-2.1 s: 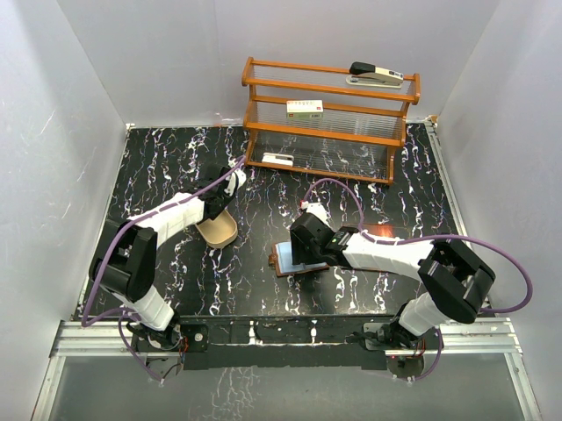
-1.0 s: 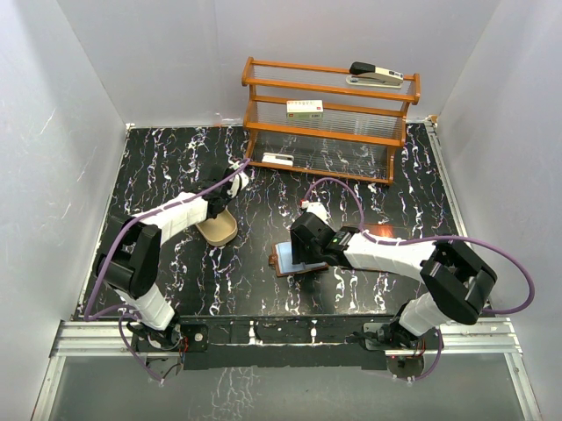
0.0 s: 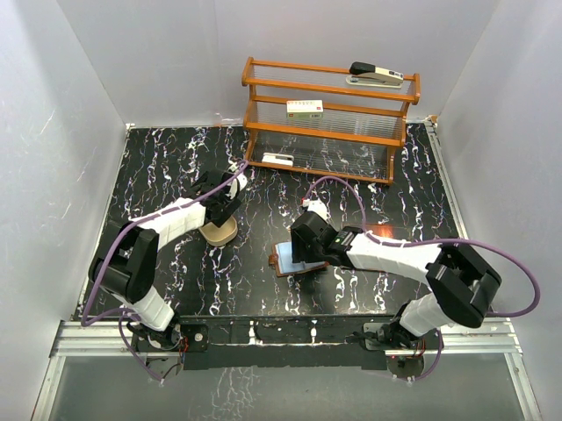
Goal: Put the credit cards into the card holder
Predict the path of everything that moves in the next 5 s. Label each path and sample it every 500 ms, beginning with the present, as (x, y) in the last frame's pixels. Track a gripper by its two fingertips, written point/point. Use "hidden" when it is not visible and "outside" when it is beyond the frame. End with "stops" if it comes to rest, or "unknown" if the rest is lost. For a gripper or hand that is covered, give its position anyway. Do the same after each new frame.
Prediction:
beige oval card tray: (212, 221) (212, 221) (211, 218) (210, 217) (210, 216) (209, 213) (208, 212) (208, 212) (207, 210) (204, 205) (204, 205)
robot's left gripper: (195, 197)/(214, 214) (199, 200)/(209, 210) (204, 202)/(205, 204) (204, 195)/(204, 195) (200, 196)/(212, 211) (203, 200)/(204, 201) (206, 196)/(206, 196) (203, 191)/(213, 204) (196, 194)/(207, 208) (198, 192)/(203, 199) (198, 193)/(200, 196)

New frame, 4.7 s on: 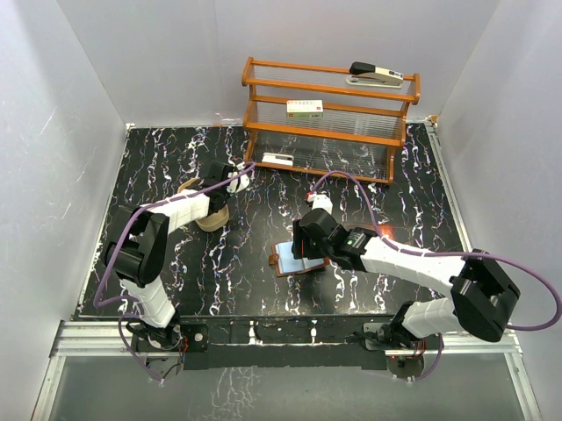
robot's left gripper: (199, 193)/(202, 197) (197, 190)/(199, 193) (195, 188)/(195, 189) (192, 181)/(199, 191) (193, 188)/(200, 197) (193, 187)/(196, 192) (193, 188)/(193, 188) (194, 183)/(194, 183) (210, 194)/(221, 201) (215, 215)/(229, 222) (223, 215)/(231, 219)

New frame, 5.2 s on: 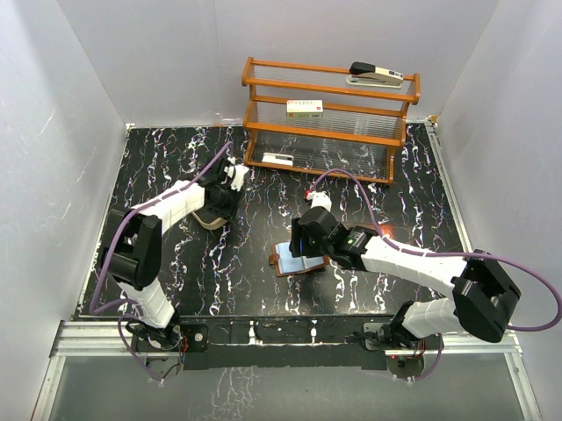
beige oval card tray: (203, 205) (225, 220) (229, 222) stops
robot's left gripper: (230, 217)/(235, 219) (255, 230)/(261, 233) (249, 214)/(263, 222) (230, 205)/(247, 219) (214, 200)/(230, 211) (227, 210)/(234, 215) (231, 211)/(232, 211) (229, 205)/(229, 206) (227, 207)/(227, 207) (227, 205)/(227, 205) (223, 201)/(223, 201)

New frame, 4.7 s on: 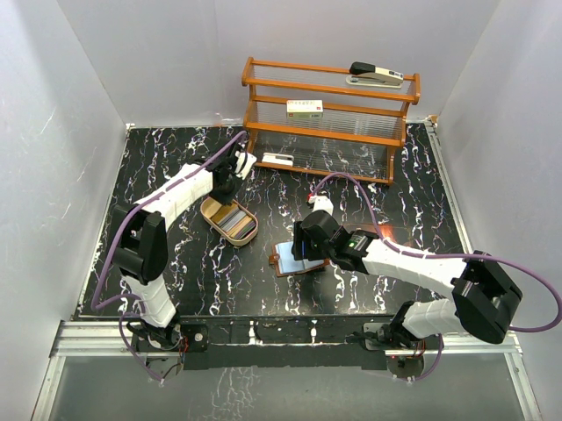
robot's left gripper: (227, 204)/(227, 204) (222, 202)/(222, 202) (221, 202)/(232, 209) (226, 208)/(239, 218) (231, 211)/(240, 217) (234, 212)/(241, 216) (225, 202)/(237, 210) (221, 212)/(234, 220) (226, 215)/(232, 218) (233, 217)/(233, 217) (224, 203)/(231, 206)

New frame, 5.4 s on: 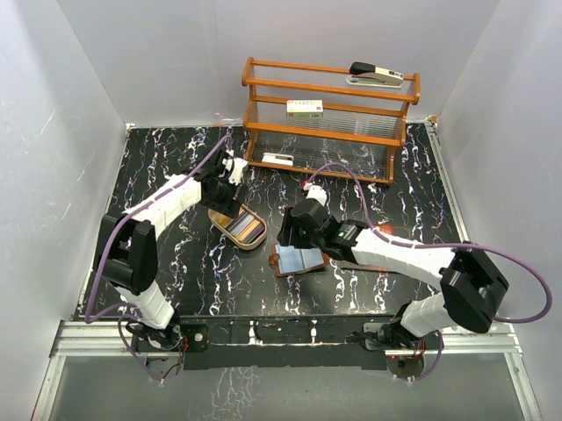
robot's left gripper: (220, 208)/(237, 216) (222, 214)/(243, 224) (226, 215)/(248, 226) (224, 215)/(246, 227) (213, 209)/(230, 221) (207, 201)/(222, 211) (209, 204)/(222, 213) (211, 209)/(220, 215) (223, 200)/(233, 207) (219, 197)/(233, 206) (224, 200)/(232, 206)
robot's right gripper: (280, 236)/(293, 237) (265, 233)/(276, 236) (260, 234)/(268, 236) (261, 233)/(265, 234) (260, 232)/(263, 233) (259, 231)/(262, 232) (259, 231)/(261, 231) (260, 229)/(262, 230) (270, 227)/(272, 228) stops

